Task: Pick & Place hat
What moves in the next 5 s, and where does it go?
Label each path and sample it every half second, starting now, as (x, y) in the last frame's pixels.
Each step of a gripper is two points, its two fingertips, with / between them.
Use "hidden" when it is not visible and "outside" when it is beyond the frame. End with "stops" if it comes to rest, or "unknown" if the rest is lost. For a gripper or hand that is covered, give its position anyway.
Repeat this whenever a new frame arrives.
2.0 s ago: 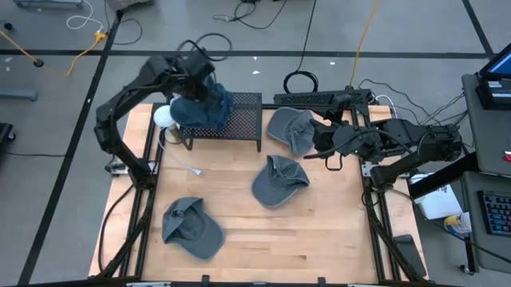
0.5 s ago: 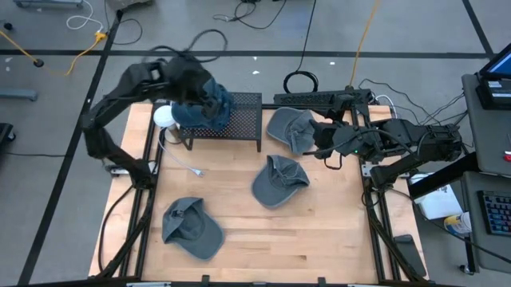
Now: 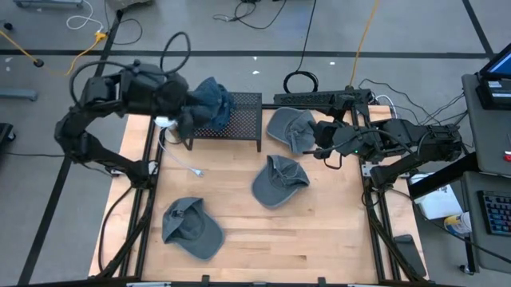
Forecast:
grey baseball cap: (192, 228) (192, 228) (192, 228) (192, 228) (192, 228) (191, 228) (194, 218) (200, 195) (210, 170) (227, 141) (225, 107)
robot's left gripper: (205, 103)/(213, 119) (218, 143)/(209, 165) (217, 166)/(203, 185) (214, 197)/(201, 212) (216, 213)/(204, 227) (212, 222)/(206, 230) (210, 211)/(210, 212) (203, 179)/(203, 179) (208, 156)/(208, 157) (225, 135)/(225, 136) (227, 108)/(227, 109)
robot's right gripper: (308, 121)/(313, 108) (305, 128)/(309, 114) (305, 129)/(309, 115) (304, 129)/(309, 116) (304, 130)/(309, 116) (306, 130)/(311, 117) (308, 126)/(314, 113) (300, 147)/(309, 129) (279, 174)/(283, 165) (271, 172)/(267, 172) (282, 132)/(272, 142)

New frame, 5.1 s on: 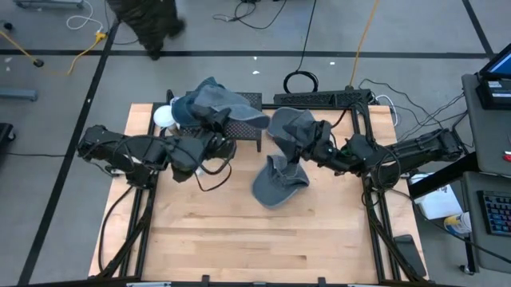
grey baseball cap: (227, 105) (246, 100) (262, 105) (284, 92) (300, 99) (302, 130) (300, 144) (298, 146) (294, 147) (295, 146) (295, 139)
robot's left gripper: (231, 108)/(231, 109) (251, 110)/(251, 110) (265, 117)/(265, 118) (259, 113)/(262, 121) (234, 101)/(250, 119) (240, 119)/(239, 131) (269, 124)/(268, 132) (285, 130)/(274, 136) (281, 134)/(264, 137) (270, 134)/(252, 137) (256, 117)/(249, 126)
robot's right gripper: (283, 126)/(273, 137) (288, 113)/(278, 125) (287, 116)/(284, 119) (301, 109)/(301, 109) (330, 127)/(330, 127) (339, 158)/(339, 158) (332, 164)/(332, 164) (328, 163)/(328, 163) (318, 164)/(318, 164) (330, 161)/(330, 161) (333, 155)/(333, 155)

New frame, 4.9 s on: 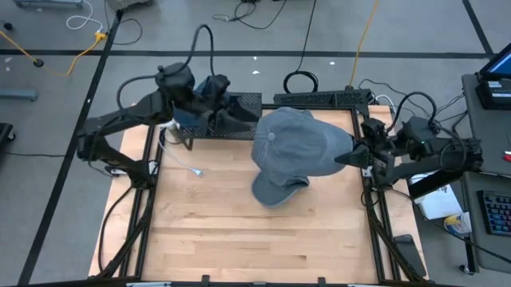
grey baseball cap: (299, 144) (282, 120) (266, 100) (251, 96) (242, 102) (242, 105) (242, 107) (243, 107) (244, 108) stops
robot's left gripper: (259, 119)/(250, 128) (238, 106)/(231, 118) (209, 91)/(205, 101) (193, 81)/(191, 92) stops
robot's right gripper: (335, 159)/(335, 159) (317, 137)/(317, 137) (298, 104)/(298, 104) (276, 99)/(276, 99) (263, 106)/(263, 106) (259, 112)/(259, 112) (258, 111)/(259, 112) (260, 110)/(262, 112) (259, 107)/(263, 108) (265, 104)/(271, 105) (263, 108)/(268, 109)

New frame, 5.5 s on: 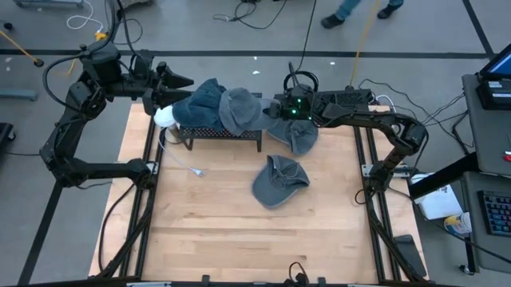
grey baseball cap: (248, 111) (251, 109) (248, 110) (248, 111) (251, 113) (252, 114) (252, 115) (258, 109) (267, 101) (270, 100) (267, 106)
robot's left gripper: (193, 82)/(191, 93) (193, 83)/(190, 93) (194, 85)/(189, 96) (194, 86)/(189, 95) (194, 86)/(189, 95) (194, 86)/(189, 95) (194, 86)/(189, 95) (197, 82)/(196, 87) (220, 88)/(224, 90) (234, 92)/(241, 96) (237, 99)/(245, 103)
robot's right gripper: (263, 109)/(269, 110) (266, 108)/(274, 109) (256, 102)/(262, 101) (261, 112)/(272, 112) (271, 108)/(284, 107) (273, 116)/(285, 116) (270, 119)/(277, 119) (275, 116)/(276, 116) (298, 104)/(298, 104) (297, 113)/(297, 113) (297, 116)/(297, 116)

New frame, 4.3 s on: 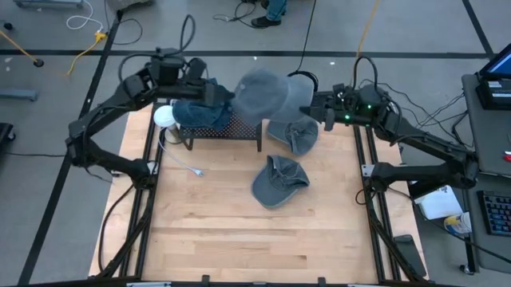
grey baseball cap: (271, 97) (267, 105) (266, 106) (266, 107) (237, 99) (236, 101) (236, 103) (239, 106) stops
robot's left gripper: (229, 92)/(235, 95) (237, 95)/(245, 99) (238, 100)/(244, 104) (248, 101)/(248, 101) (241, 84)/(241, 84) (235, 81)/(235, 81) (228, 86)/(229, 86) (230, 97)/(231, 98) (224, 102)/(227, 103) (210, 89)/(220, 93) (199, 87)/(209, 91)
robot's right gripper: (299, 108)/(299, 108) (296, 116)/(296, 116) (296, 116)/(296, 116) (295, 119)/(295, 118) (301, 142)/(302, 137) (304, 140)/(305, 134) (304, 137)/(304, 131) (304, 136)/(304, 129) (304, 136)/(304, 129) (303, 134)/(304, 128) (296, 151)/(296, 142)

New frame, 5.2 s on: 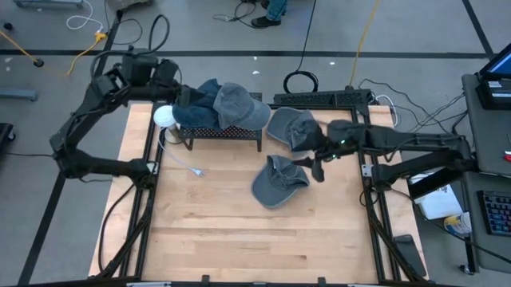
grey baseball cap: (279, 181) (279, 181) (279, 181) (279, 181) (274, 165) (278, 135) (290, 102) (310, 60) (295, 45) (287, 45) (283, 48)
robot's left gripper: (197, 90)/(205, 95) (198, 97)/(206, 99) (198, 97)/(206, 98) (198, 98)/(206, 98) (200, 98)/(207, 98) (206, 84)/(209, 89) (207, 68)/(205, 76) (206, 56)/(195, 68) (235, 60)/(223, 72) (251, 66)/(238, 75) (246, 67)/(243, 68)
robot's right gripper: (291, 162)/(291, 151) (285, 188)/(281, 176) (290, 203)/(285, 194) (288, 196)/(284, 192) (284, 178)/(284, 178) (282, 152)/(282, 152) (312, 128)/(312, 128) (323, 90)/(323, 90) (312, 78)/(312, 77) (302, 74)/(302, 74) (299, 74)/(299, 74)

